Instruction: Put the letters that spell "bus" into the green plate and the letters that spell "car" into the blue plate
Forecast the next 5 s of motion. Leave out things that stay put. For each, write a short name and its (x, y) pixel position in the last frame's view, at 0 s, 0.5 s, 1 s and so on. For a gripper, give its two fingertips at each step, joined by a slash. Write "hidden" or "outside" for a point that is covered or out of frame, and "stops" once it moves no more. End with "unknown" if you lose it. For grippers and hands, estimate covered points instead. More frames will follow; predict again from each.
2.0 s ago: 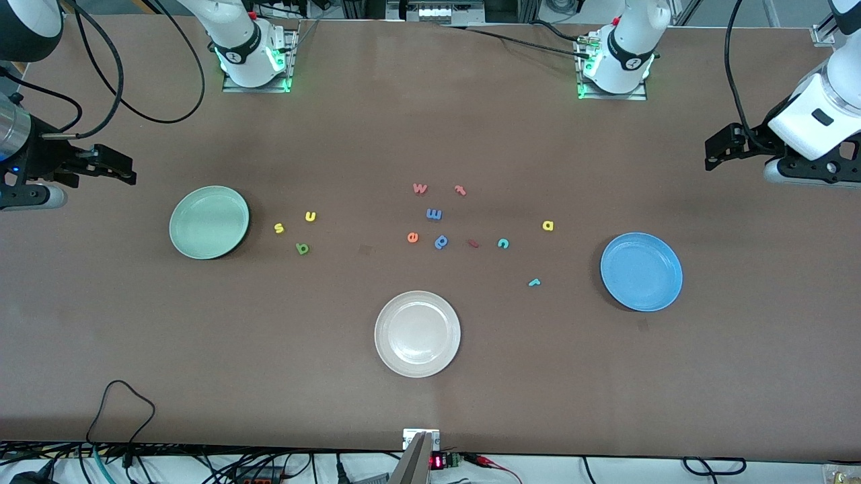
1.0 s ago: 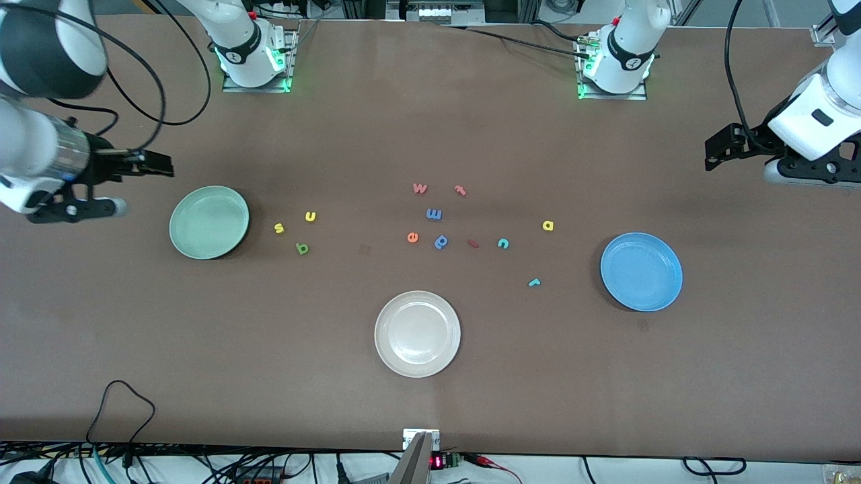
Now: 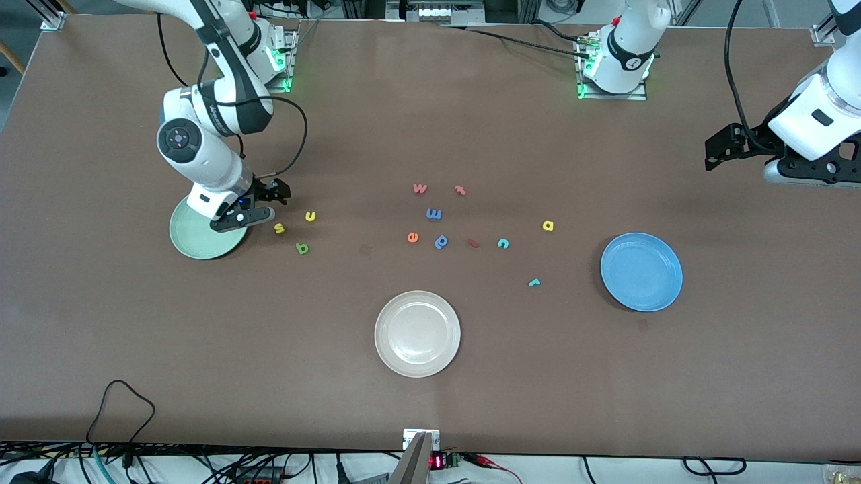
yellow letter s: (278, 227) (278, 227) (278, 227) hidden hidden hidden hidden hidden hidden hidden (200, 225)
teal letter r: (534, 282) (534, 282) (534, 282) hidden hidden hidden hidden hidden hidden hidden (638, 268)
robot's left gripper: (708, 166)/(763, 170) (678, 182)/(728, 187) (610, 231)/(652, 243) (531, 259)/(564, 281) (526, 274)/(550, 292) (525, 275)/(545, 291) (531, 282)/(536, 286) (574, 283)/(580, 287) (651, 271)/(658, 273) (616, 255)/(640, 265) (522, 233)/(555, 238)
robot's right gripper: (248, 212)/(283, 203) (261, 221)/(289, 213) (260, 231)/(284, 222) (264, 232)/(284, 225) (267, 234)/(287, 227) (270, 234)/(287, 228) (274, 234)/(283, 231) (271, 239)/(279, 237) (199, 231)/(207, 229) (188, 226)/(196, 223) (186, 227)/(202, 222)

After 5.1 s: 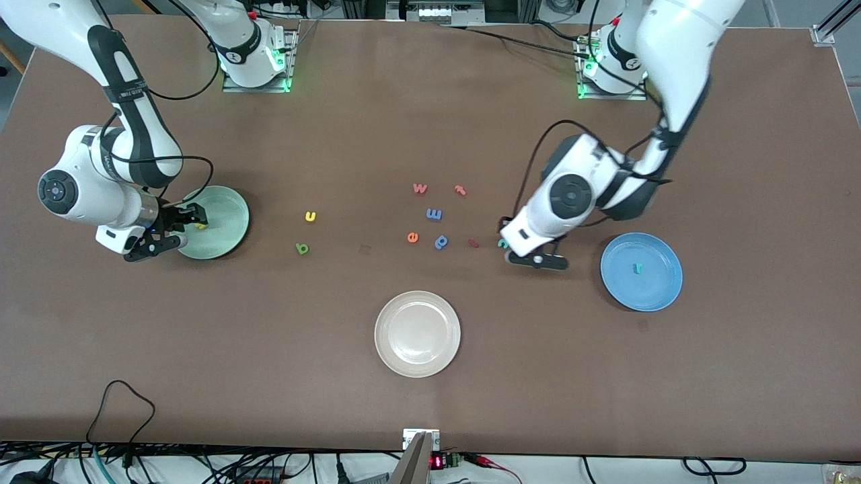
teal letter c: (503, 243) hidden hidden hidden hidden hidden hidden hidden hidden (613, 263) (613, 263)
robot's left gripper: (509, 233)/(541, 237) (500, 241)/(526, 245) (497, 241)/(515, 244) (498, 240)/(507, 242) (528, 249)/(538, 249) (622, 260)/(633, 261) (607, 254)/(628, 257) (559, 227)/(597, 229) (526, 218)/(561, 220) (535, 221)/(560, 223) (537, 223)/(554, 225)
robot's right gripper: (184, 229)/(204, 222) (203, 251)/(237, 235) (253, 254)/(285, 237) (285, 257)/(306, 246) (290, 260)/(310, 250) (294, 259)/(313, 249) (294, 259)/(311, 250) (296, 258)/(308, 251) (297, 256)/(306, 251) (249, 254)/(259, 250) (196, 240)/(209, 236)

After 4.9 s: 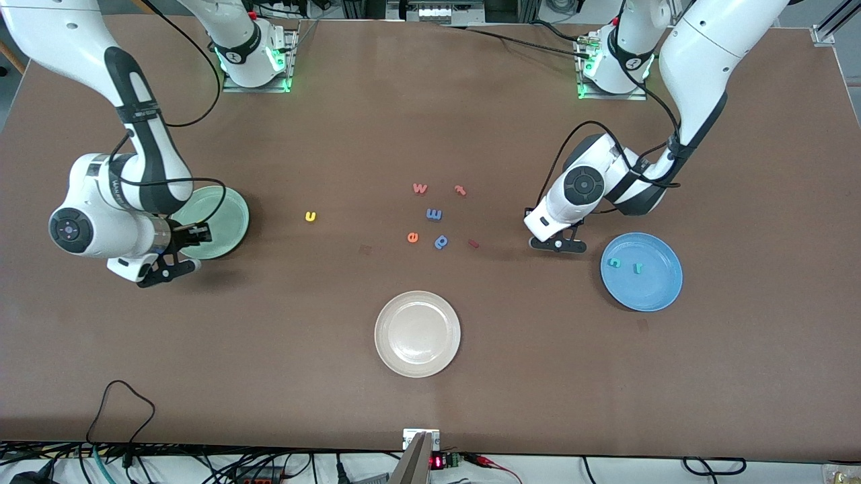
robot's left gripper: (536, 223)/(556, 225) (541, 224)/(551, 225) (595, 230)/(607, 231) (631, 246)/(645, 248) (637, 254)/(678, 261) (673, 241)/(722, 249) (704, 212)/(755, 220) (735, 192)/(789, 195) (735, 178)/(788, 181) (725, 179)/(781, 184) (726, 178)/(783, 183)
robot's right gripper: (199, 242)/(209, 239) (193, 244)/(221, 234) (230, 236)/(265, 228) (280, 225)/(312, 222) (299, 222)/(325, 220) (299, 217)/(323, 215) (299, 214)/(322, 213) (301, 214)/(320, 213) stops

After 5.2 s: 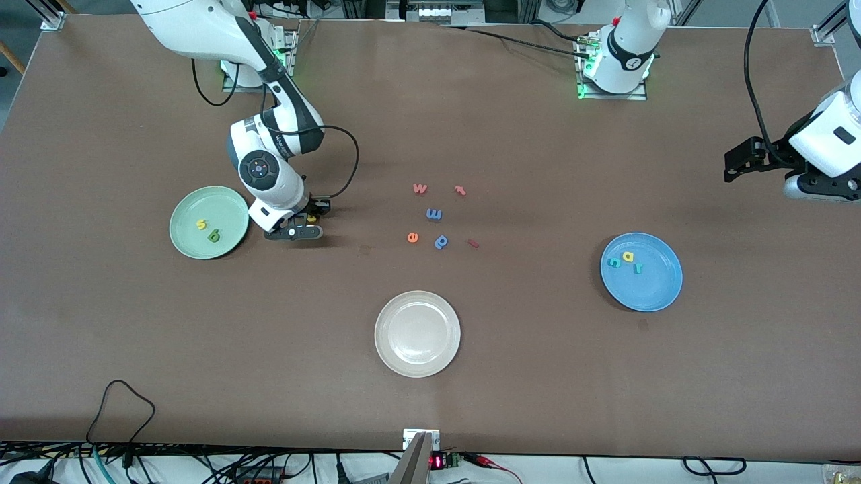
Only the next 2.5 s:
yellow letter u: (311, 216) (269, 219) (240, 221) (221, 221) stops
robot's right gripper: (307, 216)/(316, 216) (278, 223)/(287, 222) (211, 220)/(221, 219) (182, 227)/(212, 221) (101, 200)/(149, 191) (60, 172)/(114, 164)

